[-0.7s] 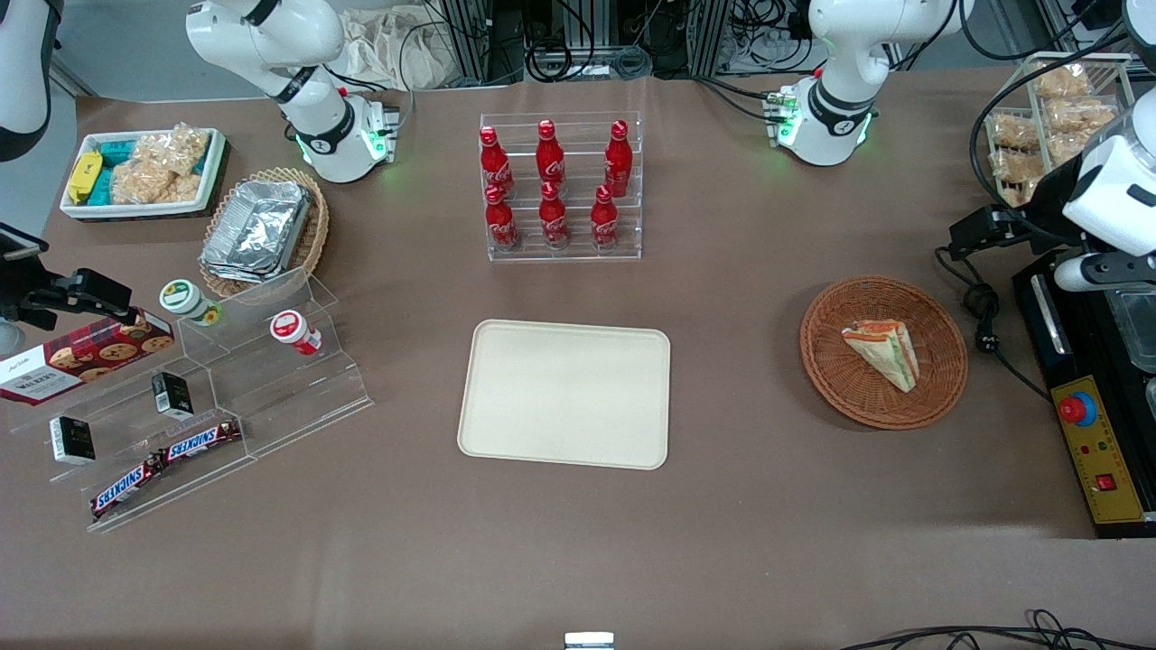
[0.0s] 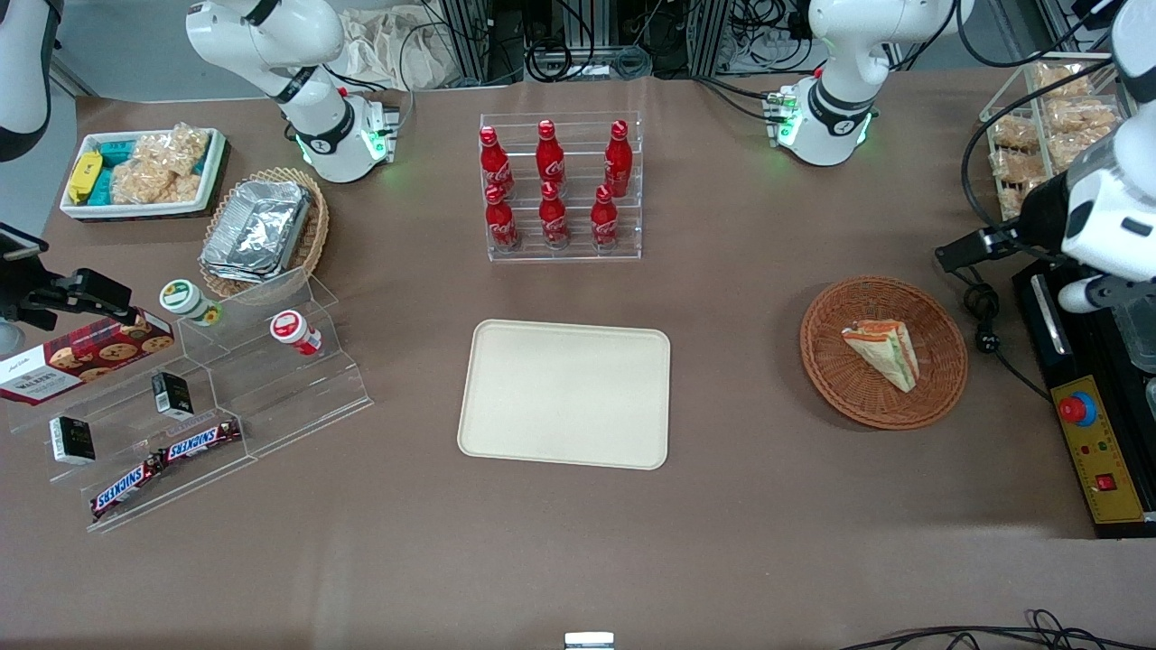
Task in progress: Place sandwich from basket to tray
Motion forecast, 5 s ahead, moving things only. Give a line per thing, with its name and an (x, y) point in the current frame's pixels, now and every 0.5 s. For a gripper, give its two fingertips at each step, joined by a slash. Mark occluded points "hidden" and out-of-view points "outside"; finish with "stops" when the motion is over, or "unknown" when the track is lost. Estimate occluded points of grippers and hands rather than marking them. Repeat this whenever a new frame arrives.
wrapped triangular sandwich: (883, 350) (883, 350) (883, 350) (883, 350) (883, 353) (888, 350) (838, 339) (712, 369) (656, 400) (638, 404) (633, 403)
gripper: (950, 277)/(1015, 256) (933, 314)/(985, 289) (895, 339)/(933, 310) (875, 364)/(905, 331) (867, 365)/(889, 341) (886, 353)/(896, 342) (829, 334)/(840, 329) (691, 349)/(702, 347) (643, 385)/(653, 385) (621, 388)/(646, 390) (652, 404)/(707, 399)

